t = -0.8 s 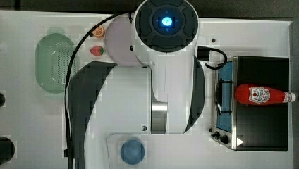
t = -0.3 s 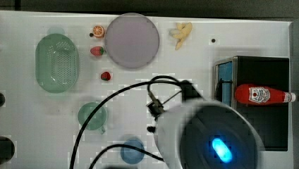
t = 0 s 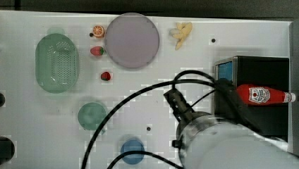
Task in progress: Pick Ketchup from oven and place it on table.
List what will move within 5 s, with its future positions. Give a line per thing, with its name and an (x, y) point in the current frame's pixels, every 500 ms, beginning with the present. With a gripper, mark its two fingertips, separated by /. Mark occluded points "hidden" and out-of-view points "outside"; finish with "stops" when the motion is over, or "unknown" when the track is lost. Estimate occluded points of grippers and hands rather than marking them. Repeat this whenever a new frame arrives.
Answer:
red ketchup bottle: (263, 95) hidden (263, 95) (263, 95) (263, 95) (268, 78) hidden (180, 63) (176, 68) (170, 76) hidden
gripper: (200, 134)/(179, 100) (232, 116)/(221, 86) (266, 113)/(264, 88) (267, 105)/(267, 81) (254, 107)/(254, 90) (268, 97)/(268, 77) (197, 71)/(186, 51) (166, 84)/(154, 69) (168, 98)/(159, 85) (165, 106)/(154, 92) (161, 96)/(147, 78)

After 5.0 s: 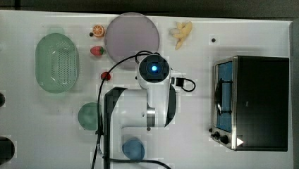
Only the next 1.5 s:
gripper: (161, 96)/(147, 78) (169, 77)/(148, 50) (180, 89)/(161, 62) (176, 86)/(157, 59)

